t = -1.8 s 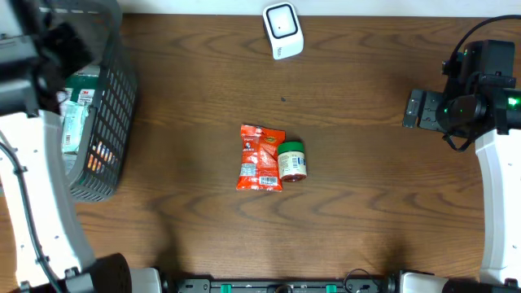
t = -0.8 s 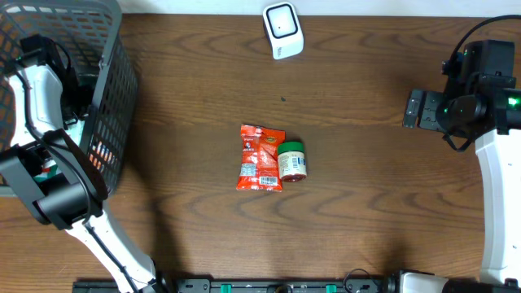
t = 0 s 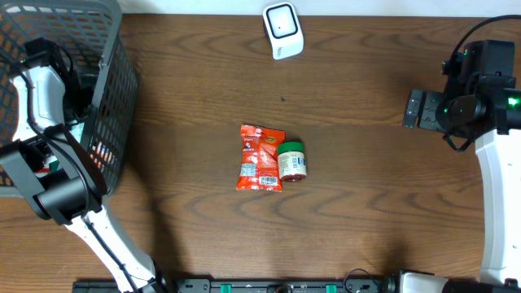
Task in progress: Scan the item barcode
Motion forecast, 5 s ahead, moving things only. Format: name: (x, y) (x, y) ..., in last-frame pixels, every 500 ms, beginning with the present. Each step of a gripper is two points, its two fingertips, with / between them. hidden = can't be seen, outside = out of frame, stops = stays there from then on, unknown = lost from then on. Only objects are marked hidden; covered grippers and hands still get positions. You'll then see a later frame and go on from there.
light teal wipes packet: (72, 128) (72, 128) (72, 125) (58, 107) (44, 88) (29, 69) (125, 110) (200, 149) (213, 163) (221, 165) (221, 165)
left gripper: (72, 106)/(88, 114) (75, 106)/(86, 112) (75, 103)/(86, 110) (63, 90)/(75, 100) (51, 77)/(65, 91) (39, 63)/(54, 81) (130, 95)/(138, 118) (205, 128)/(206, 152) (223, 140)/(221, 161) (230, 142)/(228, 161) (228, 138)/(226, 161)

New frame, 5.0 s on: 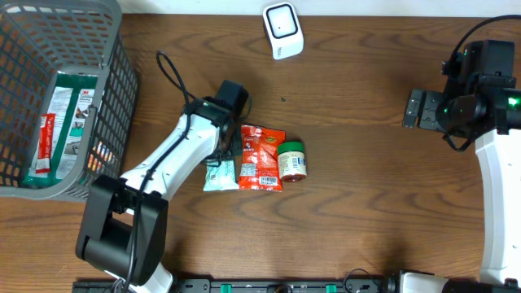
left gripper: (228, 138)/(226, 161) (220, 139)/(218, 160) (212, 140)/(210, 160) (210, 150)/(212, 166) (215, 151)/(217, 168) (212, 152)/(213, 168) (208, 153)/(210, 169) (212, 152)/(214, 169) (191, 101)/(197, 123) (103, 81)/(107, 101) (65, 98)/(67, 119)

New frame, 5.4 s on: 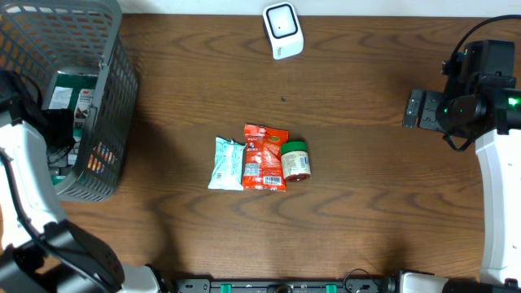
left gripper: (68, 122)/(68, 146) (78, 130)/(75, 156) (84, 134)/(80, 159) (88, 137)/(83, 161) (81, 132)/(77, 156) (90, 137)/(86, 161) (85, 134)/(81, 158) (75, 127)/(72, 151) (65, 120)/(64, 145) (81, 129)/(78, 152) (97, 137)/(93, 160)

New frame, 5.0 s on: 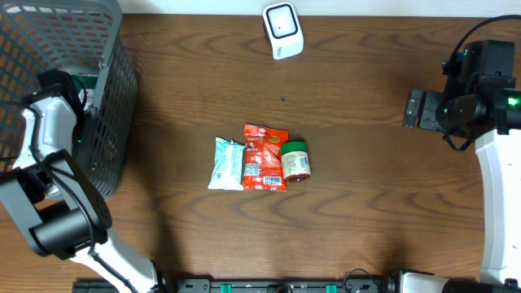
small orange tissue pack: hidden hidden hidden (31, 96) (187, 105) (295, 121) hidden hidden (333, 147) stops
left gripper: (97, 137)/(93, 160) (87, 133)/(85, 153) (52, 120)/(51, 142) (26, 88)/(42, 99) (187, 97)/(195, 110) (298, 115)/(300, 130) (333, 133)/(330, 150) (336, 138)/(331, 160) (334, 124)/(328, 148) (249, 114)/(249, 137) (213, 109)/(217, 132)

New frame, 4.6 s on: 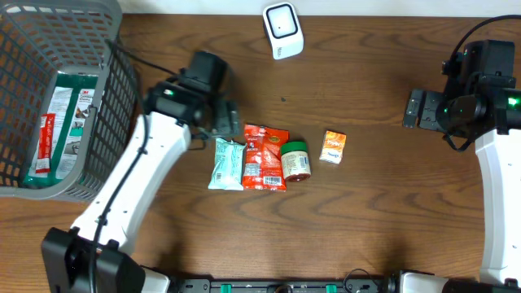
left gripper: (228, 112)/(230, 135) (209, 108)/(213, 131) stops
right gripper: (410, 98)/(405, 124) (410, 96)/(405, 122) (388, 109)/(386, 121) (355, 132)/(352, 140) (341, 139)/(339, 146) (337, 133)/(335, 140) (336, 134)/(335, 142) (334, 135)/(333, 145) (331, 135)/(330, 149) (324, 139)/(323, 152) (322, 141)/(320, 154)

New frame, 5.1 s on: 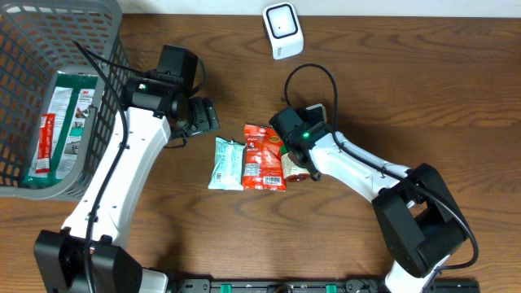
left gripper: (205, 107)/(210, 130) (205, 107)/(210, 130) (205, 107)/(210, 130) (205, 107)/(210, 130) (205, 107)/(210, 130) (205, 107)/(210, 130) (205, 107)/(210, 130) (205, 107)/(210, 130) (195, 101)/(201, 124) (147, 69)/(157, 95) (98, 37)/(112, 65)
right gripper: (322, 142)/(320, 155) (319, 134)/(317, 149) (323, 127)/(322, 144) (320, 133)/(320, 151) (317, 140)/(318, 157) (316, 140)/(317, 157) (330, 109)/(329, 127) (365, 103)/(361, 122) (394, 98)/(388, 117) stops

